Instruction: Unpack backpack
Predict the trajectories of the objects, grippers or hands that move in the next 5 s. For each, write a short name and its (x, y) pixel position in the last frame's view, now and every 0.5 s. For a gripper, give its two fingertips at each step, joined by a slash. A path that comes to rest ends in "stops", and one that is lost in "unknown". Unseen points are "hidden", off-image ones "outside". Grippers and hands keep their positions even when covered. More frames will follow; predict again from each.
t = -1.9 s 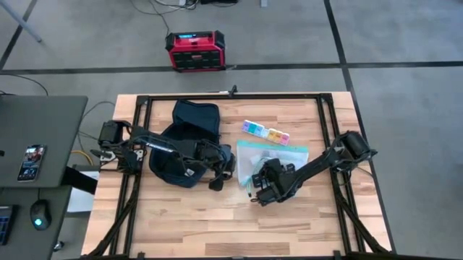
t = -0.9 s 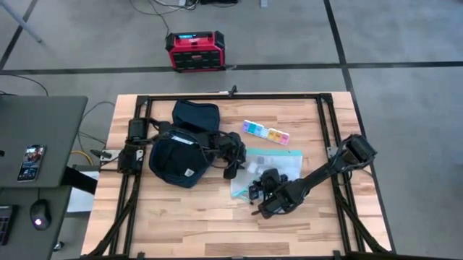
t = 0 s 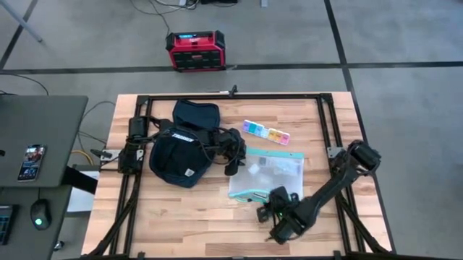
small black and white box: hidden hidden (269, 208) (276, 220) stops
left gripper: (245, 165)/(245, 160) (245, 165)/(245, 160) (245, 164)/(245, 159) (242, 166)/(242, 158) (239, 199)/(241, 190) (239, 196)/(240, 187) (237, 194)/(238, 185) stops
right gripper: (263, 204)/(269, 198) (255, 188)/(260, 182) (265, 207)/(272, 203) (273, 223)/(281, 218) (279, 227)/(286, 217) (273, 223)/(282, 215) (268, 220)/(283, 214) (268, 219)/(283, 214) stops

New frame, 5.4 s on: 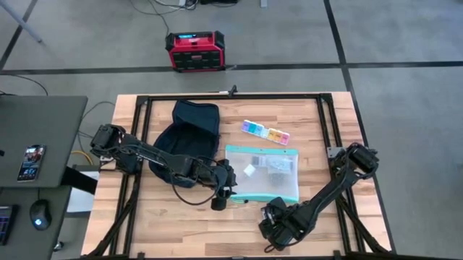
small black and white box: (272, 219) hidden hidden hidden hidden (291, 127) stops
left gripper: (237, 194)/(237, 184) (236, 193)/(237, 184) (236, 193)/(237, 184) (236, 193)/(237, 184) (236, 193)/(236, 184) (236, 193)/(236, 184) (237, 195)/(239, 186) (243, 200)/(246, 186) (256, 200)/(257, 190) (263, 195)/(264, 188) (262, 190)/(263, 185)
right gripper: (264, 217)/(279, 213) (265, 215)/(279, 210) (266, 213)/(280, 207) (268, 199)/(280, 193) (272, 159)/(279, 150) (284, 133)/(294, 125) (288, 143)/(294, 130) (295, 180)/(304, 169) (289, 192)/(298, 183) (280, 207)/(289, 196) (264, 220)/(273, 211)

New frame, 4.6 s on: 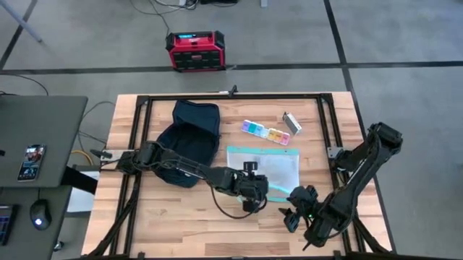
mesh pouch with teal trim: (263, 174) (259, 176) (255, 181) (251, 185) (245, 188) (240, 190) (242, 190) (244, 190) (242, 191) (239, 190) (236, 189)
left gripper: (265, 194)/(265, 187) (261, 189)/(262, 184) (261, 193)/(262, 188) (261, 196)/(262, 192) (260, 197)/(261, 193) (258, 198)/(260, 194) (258, 198)/(260, 194) (260, 200)/(261, 195) (257, 202)/(258, 198) (253, 201)/(255, 197) (250, 200)/(251, 196)
right gripper: (279, 209)/(287, 199) (260, 223)/(269, 214) (262, 213)/(270, 203) (262, 203)/(270, 193) (258, 198)/(263, 189) (254, 192)/(257, 186) (258, 197)/(261, 191) (260, 203)/(264, 196) (255, 203)/(259, 196) (253, 201)/(257, 193) (250, 198)/(254, 191)

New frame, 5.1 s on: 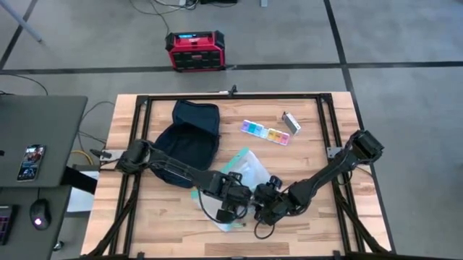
mesh pouch with teal trim: (235, 188) (231, 188) (228, 184) stops
left gripper: (249, 200)/(250, 196) (232, 190)/(232, 185) (227, 185)/(228, 181) (225, 182)/(225, 178) (224, 181)/(225, 175) (224, 182)/(225, 175) (224, 183)/(225, 176) (220, 182)/(222, 174) (220, 177)/(220, 169) stops
right gripper: (250, 198)/(253, 191) (245, 193)/(249, 185) (238, 185)/(242, 177) (239, 185)/(244, 175) (250, 191)/(255, 179) (255, 192)/(259, 175) (250, 183)/(253, 162) (252, 185)/(254, 165) (251, 185)/(254, 164) (252, 186)/(255, 166) (255, 191)/(259, 170)

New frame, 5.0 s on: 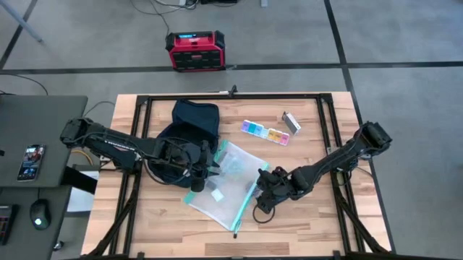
mesh pouch with teal trim: (227, 184) (227, 184) (226, 184) (225, 183) (224, 183) (225, 183) (225, 183) (225, 183) (225, 183) (224, 182) (220, 177)
round patterned tin: (257, 188) hidden hidden hidden hidden hidden hidden hidden (285, 165) stops
left gripper: (219, 174)/(219, 166) (219, 174)/(219, 166) (217, 174)/(218, 166) (215, 175)/(216, 167) (213, 175)/(214, 167) (213, 175)/(214, 167) (213, 175)/(213, 167) (213, 175)/(213, 168) (208, 177)/(208, 169) stops
right gripper: (255, 191)/(259, 170) (252, 185)/(254, 166) (248, 184)/(251, 165) (245, 183)/(248, 165) (242, 183)/(245, 164) (252, 186)/(254, 168) (264, 181)/(266, 164) (277, 173)/(279, 157) (260, 191)/(263, 175) (240, 186)/(244, 172) (233, 178)/(239, 161)

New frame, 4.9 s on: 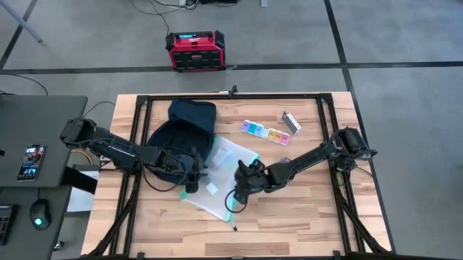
dark blue backpack: (181, 143) (180, 144) (179, 147) (179, 148) (179, 148) (179, 148) (177, 150) (176, 154) stops
mesh pouch with teal trim: (220, 177) (221, 178) (228, 183) (231, 185) (232, 186) (232, 185) (233, 184) (228, 184) (219, 185) stops
left gripper: (208, 175)/(208, 167) (208, 176)/(209, 170) (216, 183)/(217, 176) (219, 186)/(221, 178) (219, 186)/(221, 178) (220, 186)/(222, 178) (221, 187)/(222, 179) (218, 184)/(219, 177) (216, 179)/(217, 172) (214, 179)/(216, 173) (210, 177)/(211, 171)
right gripper: (233, 178)/(239, 161) (232, 178)/(239, 160) (235, 178)/(240, 158) (244, 183)/(246, 164) (252, 187)/(253, 170) (243, 177)/(247, 161) (234, 171)/(237, 160) (227, 173)/(231, 164) (221, 176)/(225, 167) (218, 174)/(221, 165) (219, 172)/(221, 164)

